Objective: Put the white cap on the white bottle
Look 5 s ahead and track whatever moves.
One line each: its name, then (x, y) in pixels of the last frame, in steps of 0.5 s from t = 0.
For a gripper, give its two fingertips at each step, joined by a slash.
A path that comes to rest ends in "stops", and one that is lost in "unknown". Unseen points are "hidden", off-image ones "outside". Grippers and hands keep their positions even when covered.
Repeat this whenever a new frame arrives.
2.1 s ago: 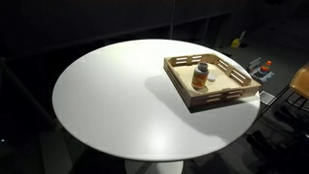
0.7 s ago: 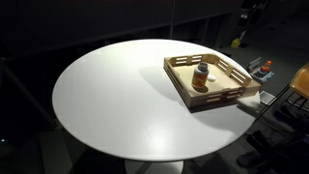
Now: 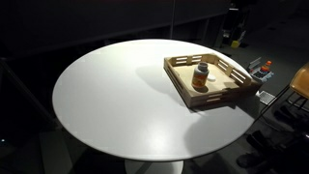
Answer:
white bottle cap: (211, 78) (211, 78) (211, 78) (211, 78) (211, 78) (211, 78) (211, 77) (211, 72) (213, 65) (213, 60) (211, 60)
gripper: (235, 41)/(226, 45) (230, 47)/(221, 52) (223, 61)/(214, 67) (219, 68)/(210, 74) (217, 70)/(209, 77) (216, 71)/(208, 78) (214, 75)/(209, 80) (211, 73)/(208, 76) (213, 65)/(210, 68) (216, 58)/(212, 62) (216, 59)/(212, 62)

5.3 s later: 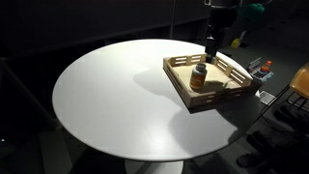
white bottle cap: (210, 59) (207, 60) (204, 60) (201, 61) stops
gripper: (212, 59)/(208, 62) (208, 58)/(204, 62) (206, 59)/(202, 62) (204, 60)/(201, 63) (203, 61)/(200, 65) stops

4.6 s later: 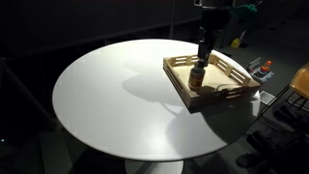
gripper: (205, 63)/(201, 67) (204, 62)/(201, 67) (203, 62)/(200, 66) (202, 62)/(199, 66) (201, 63)/(198, 67) (201, 63)/(198, 67) (201, 63)/(198, 67) (202, 62)/(197, 68) (203, 58)/(196, 66) (200, 57)/(194, 65) (198, 56)/(191, 65)

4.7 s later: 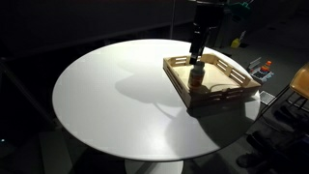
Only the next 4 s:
gripper: (199, 56)/(193, 64) (198, 57)/(191, 65) (200, 59)/(195, 67) (201, 60)/(195, 68) (202, 62)/(197, 70) (203, 63)/(197, 71) (205, 59)/(199, 67) (216, 43)/(207, 49) (241, 11)/(228, 15)

